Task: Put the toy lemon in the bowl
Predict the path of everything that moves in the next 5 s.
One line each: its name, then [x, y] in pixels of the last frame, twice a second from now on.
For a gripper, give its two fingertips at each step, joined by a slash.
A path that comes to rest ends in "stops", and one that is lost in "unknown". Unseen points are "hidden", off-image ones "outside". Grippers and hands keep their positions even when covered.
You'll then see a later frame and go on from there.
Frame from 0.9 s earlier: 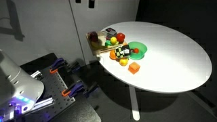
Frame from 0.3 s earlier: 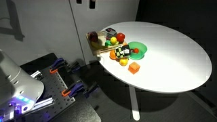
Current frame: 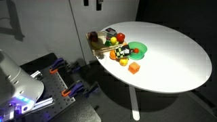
gripper: [98, 11]/[87, 7] [108, 14]/[97, 10] [114, 19]/[103, 15] [114, 25]/[104, 22] [114, 25]/[105, 22] [113, 31]/[104, 27] [114, 34]/[105, 30] [115, 35]/[107, 32] [117, 38]/[109, 35] [118, 40]/[110, 38] [117, 41]/[112, 40]

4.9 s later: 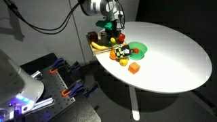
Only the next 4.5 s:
yellow toy lemon: [113, 40] [116, 39] [121, 39] [126, 41] [134, 49] [139, 53] stops
gripper: [116, 41]/[111, 40] [119, 41]/[114, 39] [124, 39]/[119, 36] [130, 42]/[125, 40] [135, 47]/[129, 44] [135, 46]/[128, 42] [132, 38]/[123, 34] [125, 33]/[115, 29] [118, 29]/[108, 25] [115, 27]/[105, 23]

